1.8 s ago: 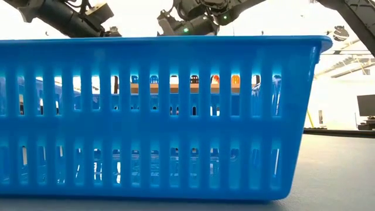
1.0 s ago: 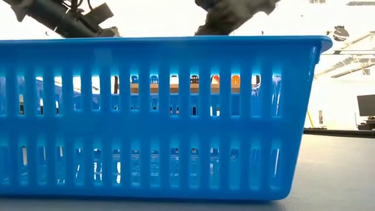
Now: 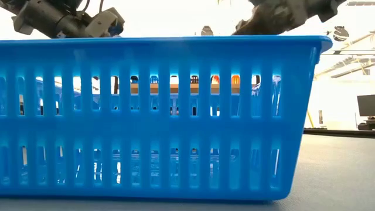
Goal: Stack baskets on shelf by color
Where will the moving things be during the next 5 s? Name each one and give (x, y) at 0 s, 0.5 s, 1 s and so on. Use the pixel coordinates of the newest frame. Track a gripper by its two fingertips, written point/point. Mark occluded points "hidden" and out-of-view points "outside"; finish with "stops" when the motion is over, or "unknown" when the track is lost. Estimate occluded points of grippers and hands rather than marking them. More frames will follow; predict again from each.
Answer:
orange plastic basket: hidden hidden hidden hidden hidden hidden hidden hidden hidden (207, 79) (217, 28)
robot's left gripper: (141, 77)/(142, 76) (148, 64)/(148, 63) (157, 70)/(157, 69) (163, 61)/(164, 60) (169, 66)/(169, 66) (163, 76)/(164, 76) (162, 80)/(162, 80) (161, 80)/(162, 80) (156, 87)/(157, 86) (155, 88)/(155, 88) (159, 83)/(160, 83)
robot's right gripper: (222, 44)/(219, 47) (252, 49)/(247, 53) (272, 52)/(266, 57) (273, 64)/(266, 65) (240, 58)/(233, 57) (217, 66)/(216, 65) (213, 94)/(208, 83) (204, 128)/(194, 114) (210, 137)/(206, 133) (229, 75)/(229, 75) outside

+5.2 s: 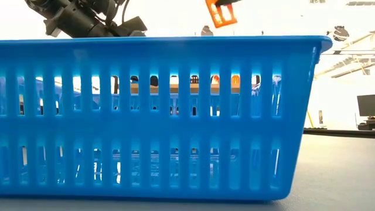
orange plastic basket: (220, 8) (229, 43) hidden (231, 67) (232, 72) stops
robot's right gripper: (217, 8)/(217, 8) (227, 50)/(227, 50) (228, 58)/(228, 58) (229, 60)/(229, 59) (229, 60)/(229, 60) (223, 64)/(223, 64) (224, 65)/(224, 65) (215, 45)/(213, 47) (203, 29)/(193, 37) (181, 30)/(177, 44) (148, 80)/(149, 89)

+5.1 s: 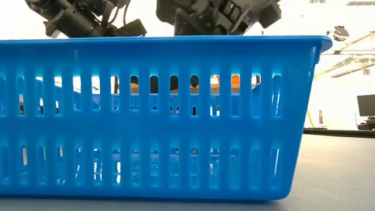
black plastic basket: hidden hidden hidden hidden (175, 98) (176, 41) (183, 14) (188, 31) (189, 47) (191, 64) (192, 71)
robot's left gripper: (157, 86)/(157, 86) (145, 99)/(146, 99) (140, 103)/(140, 104) (137, 106)/(137, 106) (137, 105)/(137, 106) (130, 109)/(130, 109) (125, 103)/(126, 103) (128, 100)/(128, 100) stops
robot's right gripper: (144, 88)/(146, 97) (146, 101)/(150, 109) (136, 56)/(140, 64) (153, 104)/(158, 106) (181, 130)/(183, 130) (198, 16)/(198, 16) (192, 6)/(192, 6) (199, 44)/(199, 44) (203, 56)/(203, 56) stops

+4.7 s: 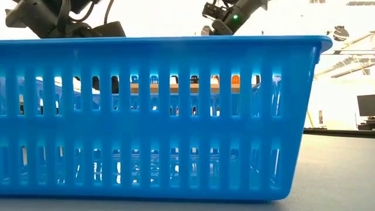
robot's left gripper: (129, 100)/(130, 100) (127, 101)/(127, 101) (122, 104)/(122, 104) (125, 102)/(125, 103) (96, 101)/(96, 101) (71, 94)/(72, 94) (62, 96)/(63, 97) (53, 100)/(54, 101) (53, 97)/(54, 97) stops
robot's right gripper: (201, 57)/(201, 57) (203, 58)/(204, 59) (189, 49)/(190, 51) (185, 40)/(186, 45) (108, 63)/(112, 65) (53, 50)/(61, 53) (51, 65)/(60, 63) (72, 73)/(74, 65) (63, 104)/(62, 91) (63, 123)/(62, 110) (81, 101)/(88, 96)

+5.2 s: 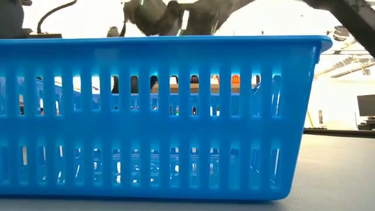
blue plastic basket: (154, 117) (154, 117) (154, 117) (143, 94) (115, 37) (111, 4) (142, 8) (147, 45) (153, 55) (151, 56) (151, 64)
robot's left gripper: (55, 98)/(56, 99) (57, 98)/(58, 98) (59, 96)/(60, 97) (61, 95)/(62, 96) (61, 95)/(62, 96) (61, 95)/(62, 96) (66, 91)/(67, 92) (61, 96)/(62, 96) stops
robot's right gripper: (99, 108)/(103, 104) (189, 38)/(172, 44) (282, 21)/(240, 21) (254, 107)/(224, 100) (206, 52)/(202, 51) outside (149, 3)/(149, 4) (152, 40)/(152, 40) (159, 52)/(159, 51) stops

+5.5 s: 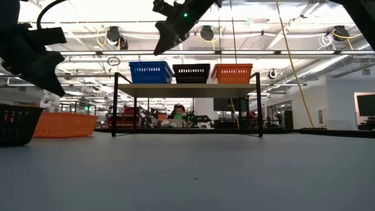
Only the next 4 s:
black plastic basket: (13, 125) (13, 125) (13, 125) (13, 125) (13, 125) (13, 125) (13, 125) (13, 125) (32, 116)
robot's left gripper: (63, 95)/(64, 95) (63, 95)/(64, 96) (66, 94)/(67, 94) (71, 95)/(72, 96) (73, 94)/(74, 94) (75, 94)/(76, 95) (75, 95)/(76, 95) (67, 99)/(68, 100) (64, 102)/(65, 102)
robot's right gripper: (156, 54)/(159, 53) (133, 43)/(134, 44) (81, 49)/(84, 52) (38, 68)/(44, 68) (46, 89)/(55, 82) (43, 88)/(53, 77) (25, 115)/(37, 97) (14, 138)/(22, 120) (58, 129)/(58, 128)

